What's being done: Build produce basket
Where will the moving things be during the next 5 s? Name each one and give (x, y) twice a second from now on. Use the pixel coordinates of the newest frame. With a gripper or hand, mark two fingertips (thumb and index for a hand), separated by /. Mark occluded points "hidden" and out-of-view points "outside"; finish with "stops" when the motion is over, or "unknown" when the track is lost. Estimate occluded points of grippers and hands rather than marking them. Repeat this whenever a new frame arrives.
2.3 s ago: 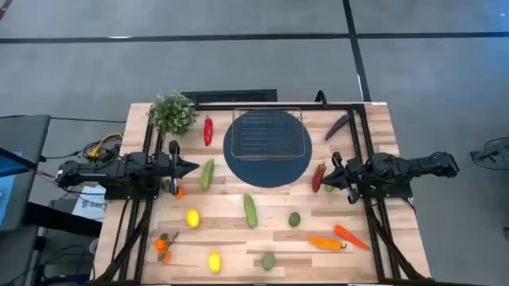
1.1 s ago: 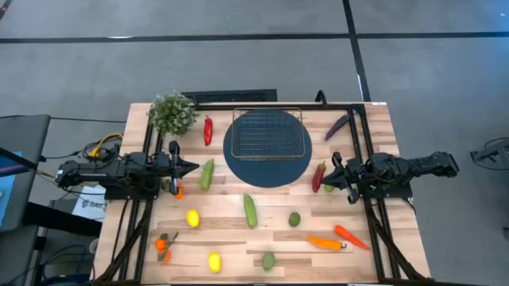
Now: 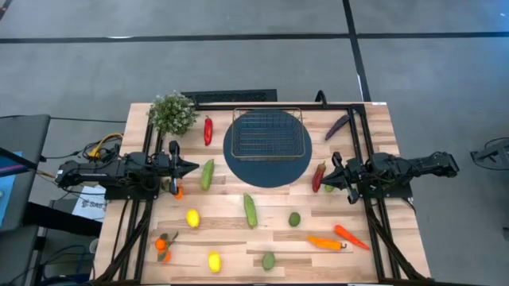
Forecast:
robot's left gripper: (199, 166)/(199, 166) (199, 166)/(199, 166) (199, 165)/(199, 165) (198, 155)/(198, 155) (196, 150)/(196, 150) (195, 148)/(195, 148) (184, 146)/(184, 146) (190, 147)/(190, 147) (190, 145)/(189, 148) (187, 142)/(185, 148) (178, 134)/(177, 140)
robot's right gripper: (320, 182)/(319, 180) (320, 182)/(319, 180) (344, 164)/(343, 162) (346, 153)/(345, 151) (347, 152)/(345, 151) (345, 153)/(344, 151) (343, 154)/(342, 152) (343, 154)/(342, 152) (343, 148)/(341, 146) (356, 137)/(351, 130) (359, 136)/(353, 128)

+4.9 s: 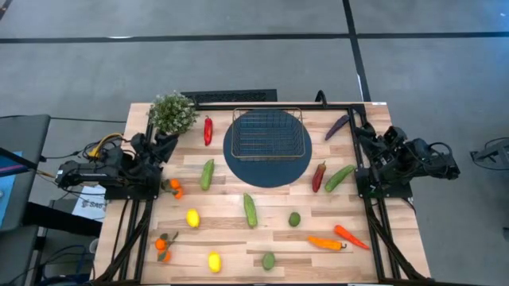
robot's left gripper: (179, 134)/(178, 140) (182, 136)/(181, 142) (183, 145)/(185, 149) (199, 152)/(202, 158) (199, 162)/(203, 168) (200, 169)/(206, 175) (201, 169)/(207, 174) (201, 169)/(207, 174) (202, 168)/(208, 173) (204, 164)/(210, 169) (202, 161)/(208, 166)
robot's right gripper: (359, 136)/(353, 128) (362, 134)/(356, 124) (342, 130)/(340, 121) (341, 127)/(340, 118) (340, 130)/(339, 120) (339, 130)/(338, 121) (339, 130)/(338, 121) (339, 130)/(338, 121) (339, 130)/(338, 121) (339, 131)/(338, 122) (332, 150)/(334, 144)

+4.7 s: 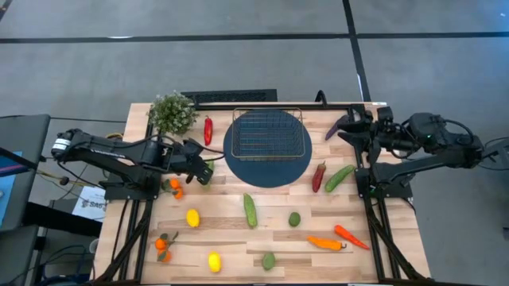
robot's right gripper: (336, 135)/(336, 127) (334, 166)/(338, 163) (338, 192)/(344, 185) (338, 191)/(340, 180) (335, 181)/(336, 169) (336, 188)/(336, 175) (336, 186)/(334, 173) (333, 186)/(330, 174) (336, 187)/(332, 175) (338, 187)/(333, 175) (336, 180)/(335, 178)

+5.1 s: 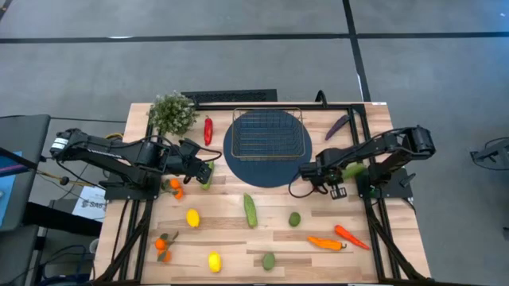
green cucumber: (348, 173) (329, 174) (303, 162) (283, 123) (270, 107) (264, 123) (275, 129) (275, 128) (277, 130) (281, 136) (281, 142)
robot's right gripper: (336, 180)/(336, 178) (314, 177)/(314, 175) (287, 162)/(287, 160) (269, 118)/(270, 117) (259, 103)/(260, 102) (249, 122)/(250, 120) (260, 124)/(261, 123) (260, 122)/(261, 121) (261, 122)/(262, 121) (268, 130)/(269, 129) (266, 137)/(267, 136)

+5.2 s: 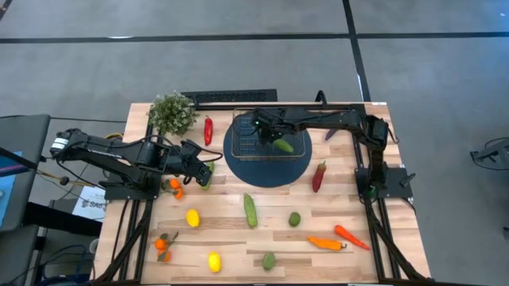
green cucumber: (280, 143) (281, 145) (280, 145) (279, 150) (278, 154) (278, 158) stops
robot's left gripper: (203, 163)/(209, 168) (203, 163)/(209, 168) (203, 164)/(209, 168) (203, 163)/(209, 168) (203, 164)/(209, 169) (203, 164)/(209, 169) (203, 164)/(209, 169) (203, 165)/(208, 170) (195, 167)/(201, 174) (197, 173)/(205, 180) (204, 176)/(213, 183)
robot's right gripper: (265, 136)/(265, 135) (266, 139)/(267, 137) (265, 138)/(265, 137) (264, 144)/(265, 143) (262, 154)/(263, 152) (260, 156)/(264, 148) (251, 146)/(255, 138) (253, 135)/(256, 126) (269, 142)/(271, 132) (278, 159)/(279, 147) (280, 161)/(281, 149)

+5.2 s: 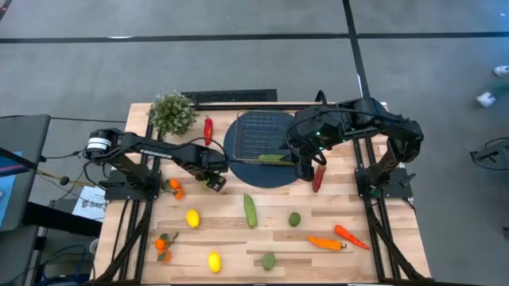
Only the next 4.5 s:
green cucumber: (207, 175) (207, 175) (206, 175) (208, 175) (209, 176) (215, 171) (232, 153) (241, 135) (260, 132) (268, 144)
hand on the left: outside outside (452, 16)/(460, 19) (439, 26)/(444, 30) (426, 36)/(429, 41) (412, 81)/(416, 88) (385, 96)/(390, 102) (407, 117)/(412, 123) (398, 83)/(402, 91) outside
robot's left gripper: (204, 176)/(213, 183) (208, 167)/(217, 174) (201, 171)/(211, 178) (201, 176)/(210, 182) (207, 180)/(213, 184) (219, 180)/(221, 182) (226, 153)/(228, 157) (238, 134)/(240, 137) (253, 132)/(254, 135) (262, 147)/(262, 150)
robot's right gripper: (280, 161)/(281, 149) (281, 161)/(281, 149) (280, 161)/(281, 150) (280, 161)/(281, 150) (280, 161)/(280, 150) (280, 160)/(281, 151) (291, 160)/(292, 154) (295, 171)/(296, 170) (303, 189)/(303, 189) (302, 192)/(303, 192)

